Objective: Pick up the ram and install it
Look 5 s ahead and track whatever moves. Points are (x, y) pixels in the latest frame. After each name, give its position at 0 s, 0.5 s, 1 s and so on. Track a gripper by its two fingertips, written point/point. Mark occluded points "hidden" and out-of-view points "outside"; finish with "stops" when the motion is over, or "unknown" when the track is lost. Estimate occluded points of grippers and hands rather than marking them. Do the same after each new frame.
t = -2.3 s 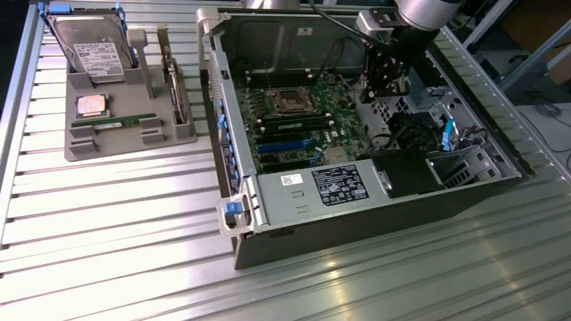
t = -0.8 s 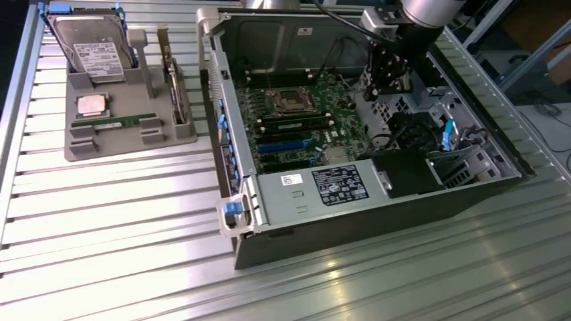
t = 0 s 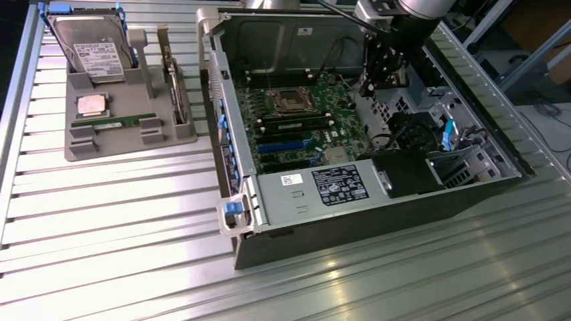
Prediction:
black robot gripper: (362, 96)/(359, 82) (360, 97)/(356, 82) (357, 97)/(354, 83) (353, 99)/(351, 84) (349, 101)/(346, 86) (345, 102)/(343, 87) (341, 103)/(339, 88) (337, 103)/(336, 88) (335, 104)/(333, 90) (334, 107)/(332, 92) (332, 109)/(331, 94)

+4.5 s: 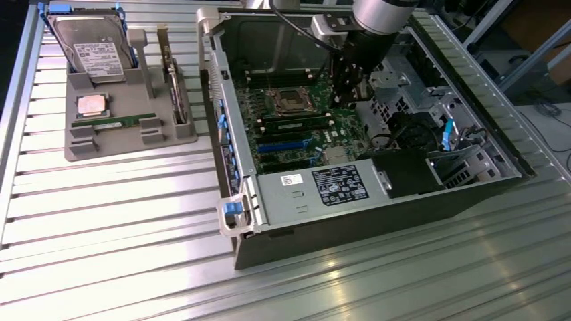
black robot gripper: (334, 107)/(332, 92) (332, 109)/(331, 94) (332, 111)/(330, 96) (331, 113)/(329, 98) (330, 114)/(328, 99) (329, 115)/(327, 100) (329, 115)/(327, 99) (329, 114)/(327, 99) (329, 114)/(327, 99) (329, 113)/(327, 98) (323, 114)/(322, 99)

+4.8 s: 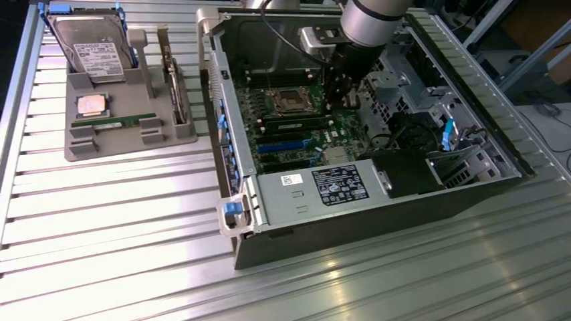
black robot gripper: (326, 113)/(324, 98) (320, 114)/(318, 99) (315, 115)/(313, 100) (311, 115)/(309, 100) (307, 115)/(305, 100) (303, 115)/(302, 100) (298, 116)/(297, 100) (292, 116)/(291, 101) (287, 117)/(286, 102) (285, 117)/(284, 102) (283, 118)/(282, 103)

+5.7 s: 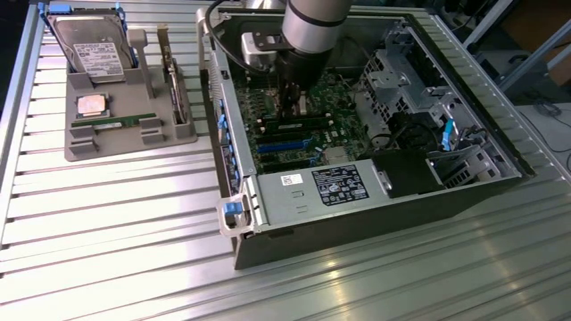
black robot gripper: (281, 121)/(280, 106) (281, 122)/(280, 107) (280, 124)/(279, 109) (280, 123)/(279, 108) (283, 120)/(282, 105) (296, 118)/(295, 103) (312, 118)/(311, 103) (325, 119)/(323, 104) (334, 119)/(332, 104) (327, 117)/(325, 102) (317, 117)/(315, 101)

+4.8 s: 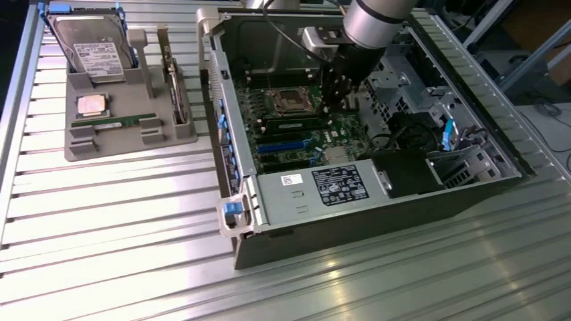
black robot gripper: (323, 116)/(321, 101) (307, 118)/(306, 103) (290, 121)/(289, 106) (282, 124)/(281, 108) (277, 121)/(277, 106) (283, 117)/(282, 102) (291, 117)/(290, 102) (303, 116)/(301, 101) (314, 115)/(312, 100) (324, 113)/(322, 98) (334, 111)/(332, 95)

